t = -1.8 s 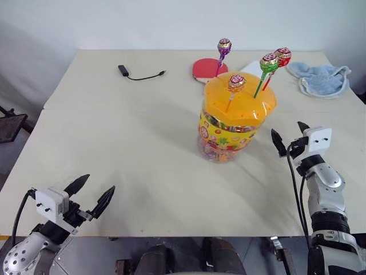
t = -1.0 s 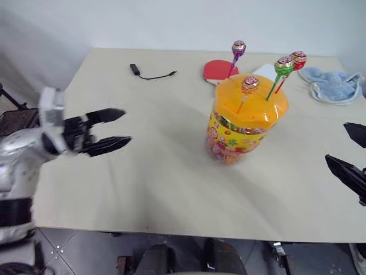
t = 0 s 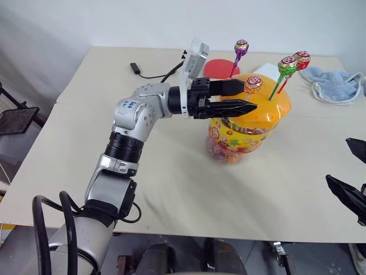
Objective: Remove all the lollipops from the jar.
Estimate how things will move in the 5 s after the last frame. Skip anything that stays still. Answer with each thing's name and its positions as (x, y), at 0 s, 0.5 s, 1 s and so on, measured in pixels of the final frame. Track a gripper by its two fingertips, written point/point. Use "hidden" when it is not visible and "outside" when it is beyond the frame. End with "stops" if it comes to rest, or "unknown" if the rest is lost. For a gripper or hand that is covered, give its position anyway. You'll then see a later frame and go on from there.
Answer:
orange lollipop: (250, 92) (177, 124) (103, 155) (86, 174) (87, 179) (88, 180) (89, 181) hidden (89, 182) (108, 200) (123, 197)
purple lollipop: (239, 55) (238, 55) (237, 56) (232, 56) (232, 55) (239, 54) (245, 54) (188, 35) (119, 129) (109, 159) (101, 170)
red lollipop: (296, 69) (296, 69) (296, 69) (290, 67) (290, 67) (299, 67) (305, 67) (299, 65) (295, 65) (297, 68) (297, 70)
green lollipop: (284, 74) (283, 74) (283, 74) (277, 73) (276, 72) (285, 72) (291, 72) (288, 71) (284, 72) (286, 74) (285, 75)
left gripper: (247, 85)/(257, 106) (176, 119)/(182, 131) (105, 152)/(108, 155) (86, 170)/(92, 173) (123, 144)/(133, 149) (188, 94)/(198, 101) (244, 54)/(252, 60) (187, 38)/(192, 42) (118, 128)/(121, 131) (111, 159)/(115, 161) (89, 156)/(98, 166)
right gripper: (326, 176)/(346, 139) (303, 184)/(317, 143) (281, 192)/(287, 147) (278, 198)/(280, 154) (294, 184)/(302, 145) (316, 160)/(335, 128) (329, 142)/(357, 115) (304, 142)/(326, 110) (271, 169)/(283, 128) (265, 183)/(269, 144) (273, 179)/(278, 143)

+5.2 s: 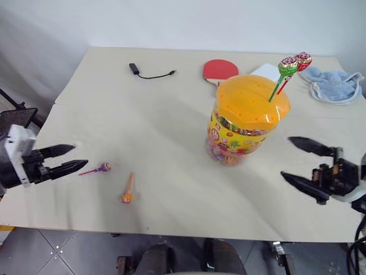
orange lollipop: (128, 190) (125, 192) (123, 194) (123, 194) (123, 194) (123, 194) (123, 194) (120, 195) (122, 194) stops
purple lollipop: (98, 169) (98, 169) (95, 170) (94, 170) (95, 170) (95, 171) (95, 171) (91, 172) (93, 171) (93, 171) hidden
red lollipop: (297, 69) (295, 69) (292, 67) (291, 67) (361, 57) hidden (329, 166) (325, 164) (328, 166) (327, 165) (331, 167)
green lollipop: (284, 74) (282, 74) (280, 73) (278, 73) (284, 74) (281, 73) (279, 72) (274, 72) (283, 70) (294, 60) (354, 132)
left gripper: (75, 147)/(89, 161) (90, 107)/(100, 134) (115, 106)/(124, 133) (118, 105)/(128, 132) (144, 119)/(147, 150) (149, 122)/(151, 153) (149, 122)/(151, 153) (141, 119)/(145, 146) (137, 116)/(143, 141) (138, 115)/(144, 142) (158, 139)/(160, 168)
right gripper: (281, 172)/(288, 138) (309, 135)/(327, 115) (275, 89)/(287, 75) (274, 82)/(280, 76) outside outside (339, 158)/(363, 150) (315, 132)/(328, 107) (256, 103)/(269, 80) (269, 76)/(272, 72) (346, 143)/(348, 140)

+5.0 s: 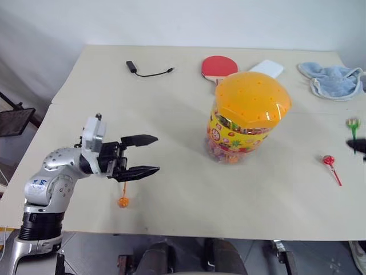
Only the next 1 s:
green lollipop: (354, 132) (336, 175) (313, 161)
left gripper: (158, 139)/(160, 168) (161, 145)/(161, 176) (138, 135)/(144, 163)
right gripper: (346, 143)/(348, 140) (336, 185)/(340, 182) (321, 164)/(344, 148)

